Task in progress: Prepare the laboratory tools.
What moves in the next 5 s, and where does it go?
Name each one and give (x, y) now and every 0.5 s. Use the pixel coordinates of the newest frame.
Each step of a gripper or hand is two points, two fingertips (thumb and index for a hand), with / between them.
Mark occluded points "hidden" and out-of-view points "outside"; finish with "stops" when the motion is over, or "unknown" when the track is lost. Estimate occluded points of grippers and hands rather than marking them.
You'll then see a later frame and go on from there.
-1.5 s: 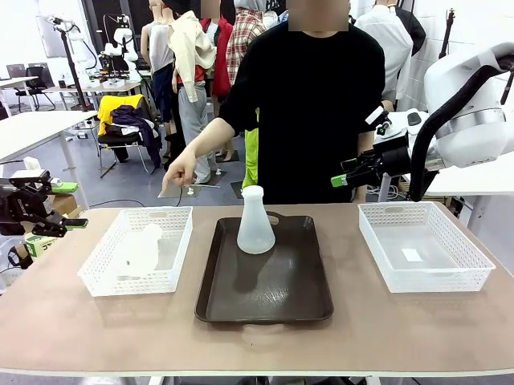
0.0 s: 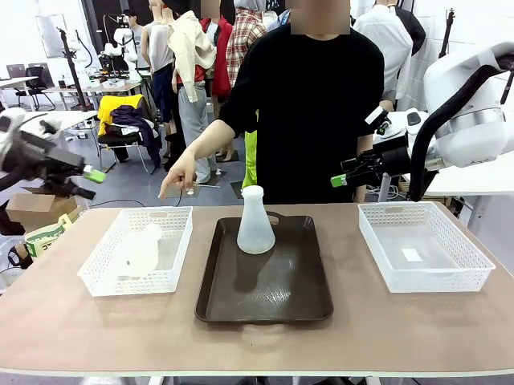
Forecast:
hand on the left: (177, 185)/(161, 197) (178, 186)/(164, 197) (180, 186)/(166, 197) (181, 187)/(168, 198) (182, 188)/(169, 201) (184, 188)/(171, 201) (186, 188)/(175, 200) (195, 183)/(187, 194) (220, 178)/(223, 184) (238, 191)/(236, 199) (252, 201)/(248, 212)
robot's left gripper: (102, 180)/(95, 198) (143, 199)/(122, 201) (157, 225)/(131, 222) (166, 228)/(138, 226) (167, 234)/(138, 234) (167, 240)/(138, 240) (161, 239)/(144, 239) stops

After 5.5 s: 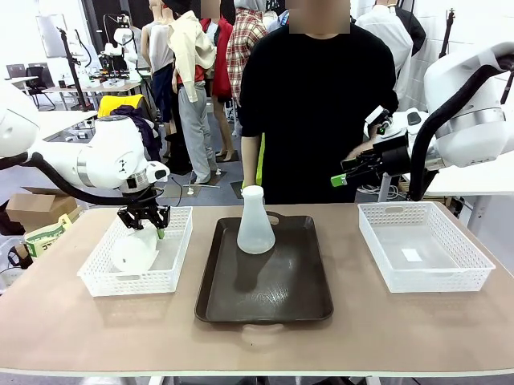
translucent white conical flask: (135, 248) (131, 241) (128, 233) (126, 227) (127, 226) (139, 202) (162, 202) (186, 211) (214, 226) (242, 241) (256, 249)
hand on the right: (344, 164)/(342, 173) (304, 154)/(297, 161) (285, 207)/(283, 229) (286, 213)/(285, 239) (287, 213)/(285, 238) (291, 206)/(290, 232) (294, 203)/(292, 228) (296, 201)/(294, 225) (300, 193)/(298, 214) (308, 183)/(306, 200) (336, 186)/(333, 198)
robot's left gripper: (162, 238)/(146, 238) (156, 228)/(139, 228) (156, 217)/(138, 217) (153, 210)/(136, 211) (156, 211)/(139, 211) (169, 176)/(157, 175) (201, 176)/(196, 176) (217, 186)/(213, 183) (220, 186)/(216, 183) (259, 215)/(258, 207) (269, 228)/(268, 216)

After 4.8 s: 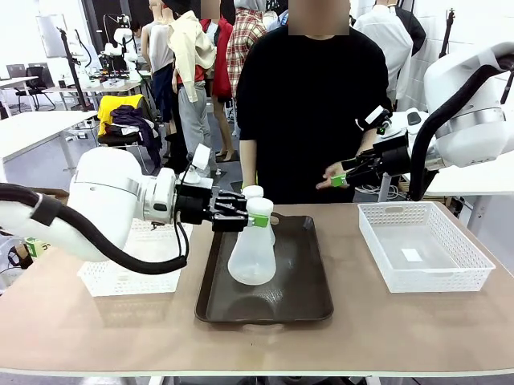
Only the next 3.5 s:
translucent white conical flask: (253, 245) (259, 253) (258, 255) (260, 261) stops
hand on the left: (252, 203)/(248, 214) (254, 203)/(250, 214) (255, 202)/(251, 213) (255, 203)/(251, 214) (253, 203)/(249, 214) (250, 202)/(246, 213) (243, 203)/(239, 214) (242, 206)/(237, 217)
hand on the right: (324, 176)/(316, 188) (354, 201)/(359, 213) (353, 201)/(357, 213) (354, 203)/(357, 214) (352, 202)/(356, 214) (348, 202)/(351, 213) (341, 201)/(345, 213) (335, 203)/(338, 215)
robot's left gripper: (266, 221)/(265, 210) (272, 232)/(271, 220) (272, 234)/(271, 223) (270, 238)/(267, 221) (266, 244)/(264, 223) stops

